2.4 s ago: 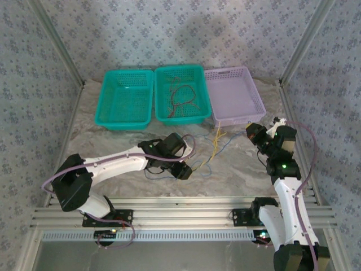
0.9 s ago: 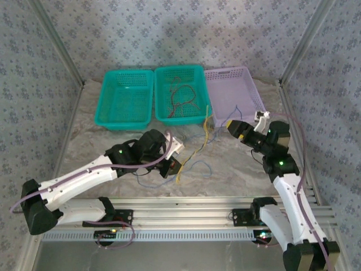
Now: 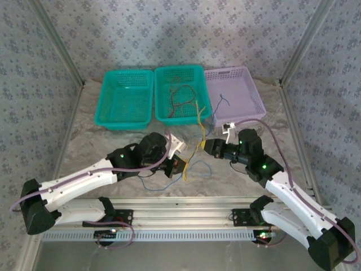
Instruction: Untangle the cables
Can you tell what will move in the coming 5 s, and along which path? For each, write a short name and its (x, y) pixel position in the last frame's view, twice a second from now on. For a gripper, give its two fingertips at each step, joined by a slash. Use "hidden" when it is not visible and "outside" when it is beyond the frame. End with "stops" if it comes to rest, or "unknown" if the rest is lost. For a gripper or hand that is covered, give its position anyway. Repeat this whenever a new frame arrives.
long blue cable: (193, 151) (192, 155) (192, 158) (199, 155) (210, 149) (206, 146) (201, 148) (197, 152) (191, 154) (184, 156) (174, 164)
blue cable: (193, 150) (193, 149) (193, 149) (197, 149) (202, 149) (200, 147) (197, 147) (196, 149) (193, 149) (190, 148) (182, 154)
yellow cable: (195, 147) (196, 150) (197, 154) (204, 152) (215, 146) (209, 144) (202, 146) (197, 150) (192, 150) (187, 149) (180, 157)
yellow cable: (195, 143) (197, 146) (198, 149) (207, 147) (219, 141) (211, 141) (201, 146) (194, 153) (192, 153) (192, 151) (182, 158)
yellow cable: (196, 144) (198, 147) (200, 150) (208, 148) (221, 144) (213, 142) (205, 145) (201, 150) (199, 150) (198, 148) (188, 158)
robot's left gripper: (187, 165)/(187, 165) (184, 172)/(184, 172) (184, 174)/(184, 174) (182, 173)/(182, 173) (180, 171)/(180, 171) (168, 180)/(168, 181) (180, 164)/(190, 175) (189, 174)/(189, 174) (185, 161)/(185, 161) (176, 155)/(176, 155) (166, 174)/(166, 174)
robot's right gripper: (202, 143)/(205, 144) (208, 128)/(214, 127) (201, 136)/(209, 136) (211, 134)/(211, 134) (239, 128)/(239, 128) (239, 120)/(239, 120) (209, 130)/(209, 130) (205, 132)/(205, 132) (220, 132)/(220, 132) (218, 137)/(218, 137) (243, 129)/(243, 129)

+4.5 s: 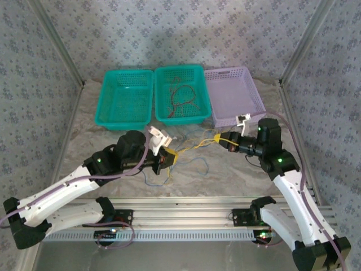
blue cable: (190, 154) (190, 154) (190, 154) (190, 154) (190, 154) (190, 154) (205, 128) (221, 103) (232, 103) (240, 117) (240, 120)
long blue cable: (184, 156) (174, 164) (159, 159) (146, 135) (135, 135) (135, 135) (138, 134) (141, 133) (147, 133) (151, 136) (153, 138)
blue cable: (190, 148) (182, 154) (165, 156) (144, 144) (134, 146) (134, 146) (136, 144) (138, 143) (143, 143) (147, 145) (150, 146)
yellow cable: (187, 149) (179, 157) (163, 156) (146, 136) (135, 133) (135, 134) (137, 134) (140, 134) (144, 136) (149, 139) (151, 141)
yellow cable: (192, 151) (182, 158) (165, 153) (150, 127) (140, 123) (141, 124) (143, 124) (145, 125) (150, 127) (154, 131) (156, 133)
yellow cable: (198, 148) (188, 158) (172, 151) (155, 125) (147, 121) (147, 123) (149, 123) (151, 123) (155, 126) (159, 129) (162, 132)
robot's left gripper: (176, 155)/(176, 155) (166, 174)/(166, 174) (156, 161)/(156, 161) (138, 145)/(138, 145) (132, 145)/(132, 145) (132, 145)/(132, 145) (133, 145)/(133, 145) (134, 146)/(134, 146) (138, 147)/(138, 147) (142, 149)/(142, 149) (144, 149)/(144, 149)
robot's right gripper: (218, 137)/(218, 137) (243, 129)/(243, 129) (220, 134)/(224, 136) (199, 161)/(208, 160) (195, 166)/(203, 164) (201, 165)/(201, 165) (208, 117)/(208, 117) (228, 56)/(228, 56) (258, 21)/(258, 21) (246, 40)/(246, 40) (230, 80)/(236, 81)

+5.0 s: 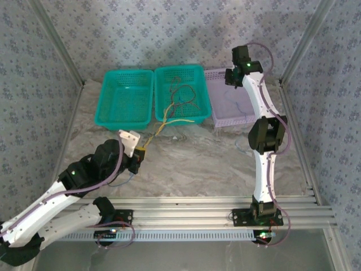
blue cable: (240, 120) (235, 120) (235, 120) (235, 119) (234, 119) (235, 109) (236, 102) stops
long blue cable: (153, 138) (156, 140) (163, 142) (173, 142) (182, 141) (187, 145) (189, 149) (188, 144) (185, 143) (182, 145) (180, 147)
blue cable: (150, 146) (153, 146) (159, 147) (166, 147) (174, 147) (179, 150) (182, 154) (181, 153) (179, 154) (177, 157) (177, 157)
yellow cable: (151, 141) (153, 142) (158, 144) (169, 142) (179, 140) (185, 144) (188, 149) (185, 147) (181, 146) (178, 147) (178, 148)
yellow cable: (156, 133) (160, 134) (166, 138) (176, 136) (186, 134) (191, 138) (193, 143) (190, 138) (186, 136) (183, 138) (182, 139)
yellow cable: (162, 132) (165, 133) (172, 137) (182, 134) (192, 132) (196, 136) (199, 140) (193, 141) (190, 138) (188, 136) (187, 139)
robot's left gripper: (144, 149)/(144, 149) (146, 150)/(146, 150) (156, 151)/(156, 151) (173, 146)/(173, 146) (177, 145)/(177, 145) (183, 150)/(183, 150) (183, 153)/(183, 153) (179, 149)/(179, 149) (176, 147)/(176, 147) (175, 149)/(175, 149) (178, 152)/(178, 152)
robot's right gripper: (230, 81)/(236, 81) (236, 89)/(249, 93) (232, 127)/(244, 131) (236, 130)/(246, 134) (242, 122)/(242, 122) (240, 82)/(242, 82) (235, 88)/(246, 94) (224, 132)/(233, 134) (203, 132)/(212, 132) (213, 119)/(220, 118) (181, 138)/(185, 137)

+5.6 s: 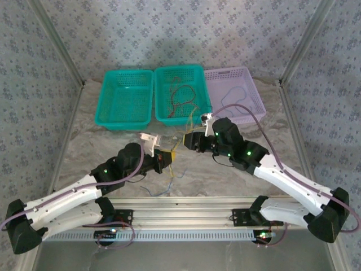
long blue cable: (178, 149) (177, 153) (180, 151) (187, 145) (181, 146) (181, 149) (180, 153) (179, 156) (178, 158) (178, 158) (171, 157)
blue cable: (176, 158) (178, 159) (180, 158) (190, 154) (188, 153) (187, 153) (186, 155) (182, 157) (180, 158) stops
yellow cable: (177, 150) (177, 153) (179, 152) (185, 154) (186, 158) (181, 159) (178, 160) (179, 165) (178, 168) (178, 168) (168, 165)
yellow cable: (182, 141) (180, 146) (184, 142) (189, 140) (183, 143) (182, 144) (181, 146) (179, 153) (177, 156) (177, 157) (169, 156)
yellow cable: (185, 142) (185, 147) (187, 144) (194, 141) (189, 141) (190, 141) (188, 143) (184, 148) (182, 152) (183, 152) (179, 152)
robot's left gripper: (174, 154)/(174, 154) (175, 157)/(175, 157) (173, 157)/(176, 158) (167, 157)/(178, 162) (180, 156)/(189, 162) (175, 156)/(183, 161) (147, 151)/(158, 153) (151, 149)/(163, 151) (150, 146)/(160, 148) (153, 147)/(157, 147) (146, 144)/(146, 144)
robot's right gripper: (184, 138)/(190, 138) (182, 143)/(185, 143) (188, 138)/(188, 138) (193, 135)/(194, 135) (185, 140)/(185, 140) (185, 139)/(185, 139) (184, 142)/(184, 142) (181, 148)/(181, 148) (180, 152)/(180, 152) (178, 154)/(178, 154) (199, 135)/(199, 135)

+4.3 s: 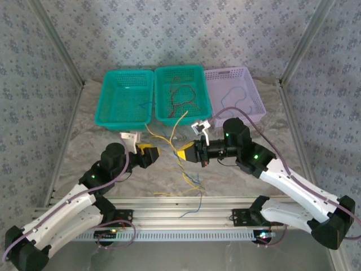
long blue cable: (177, 159) (179, 156) (160, 158) (157, 158) (154, 158) (172, 174) (173, 170) (168, 186) (169, 182) (175, 175) (195, 164)
blue cable: (180, 159) (178, 158) (183, 164) (171, 159) (160, 155) (159, 163) (159, 164) (154, 168) (154, 168) (160, 164) (180, 151)
yellow cable: (178, 168) (179, 168) (151, 160) (149, 161) (147, 162) (158, 167) (158, 171) (155, 173) (157, 174) (160, 173) (158, 171)
yellow cable: (176, 158) (178, 156) (156, 156) (155, 159) (153, 161) (169, 176) (173, 174) (162, 185) (163, 184) (172, 177) (191, 157)
yellow cable: (182, 154) (184, 150) (170, 155) (164, 158) (158, 161) (171, 171) (171, 170) (167, 181) (168, 180) (173, 173) (195, 156)
robot's left gripper: (151, 146)/(159, 147) (155, 148)/(155, 148) (128, 141)/(128, 141) (139, 141)/(139, 141) (157, 146)/(157, 146) (159, 150)/(159, 150) (160, 149)/(160, 149) (158, 150)/(158, 150) (159, 151)/(159, 151) (158, 152)/(158, 152) (146, 154)/(146, 154)
robot's right gripper: (178, 153)/(178, 153) (183, 148)/(183, 148) (214, 132)/(214, 132) (185, 150)/(192, 148) (162, 146)/(171, 145) (159, 144)/(166, 144) (155, 157)/(160, 156) (150, 169)/(154, 167) (144, 170)/(147, 169) (146, 167)/(146, 167) (183, 139)/(183, 139)

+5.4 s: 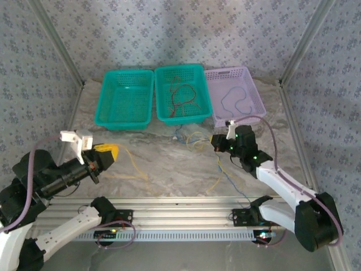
long blue cable: (214, 165) (217, 165) (219, 163) (216, 159) (213, 159) (209, 159) (205, 158) (203, 155) (202, 155) (201, 157) (200, 159)
blue cable: (202, 151) (208, 151) (208, 151) (202, 150) (199, 152) (198, 154) (195, 156) (195, 153) (192, 153) (191, 155) (189, 157)
yellow cable: (134, 170) (137, 127) (131, 109) (132, 105) (130, 105) (127, 106) (127, 109) stops
yellow cable: (210, 158) (214, 164) (217, 159) (216, 159) (213, 161) (210, 163) (205, 164) (204, 161) (202, 157) (200, 160) (198, 163)
yellow cable: (215, 156) (218, 159) (220, 156) (219, 155) (216, 156) (214, 157) (210, 157) (208, 155) (206, 154) (204, 155) (203, 157)
robot's left gripper: (119, 147)/(119, 147) (125, 108)/(125, 108) (118, 76)/(118, 76) (126, 87)/(126, 87) (109, 62)/(109, 62) (108, 64)/(108, 64) (122, 82)/(126, 80) (132, 90)/(147, 85) (157, 122)/(169, 120) (172, 135)/(180, 134) (174, 142)/(177, 142)
robot's right gripper: (211, 137)/(211, 137) (209, 141)/(209, 141) (211, 135)/(211, 135) (209, 136)/(209, 136) (209, 137)/(209, 137) (202, 139)/(203, 139) (195, 140)/(195, 140) (193, 135)/(193, 135) (189, 136)/(189, 136) (184, 140)/(184, 140) (184, 140)/(185, 140)

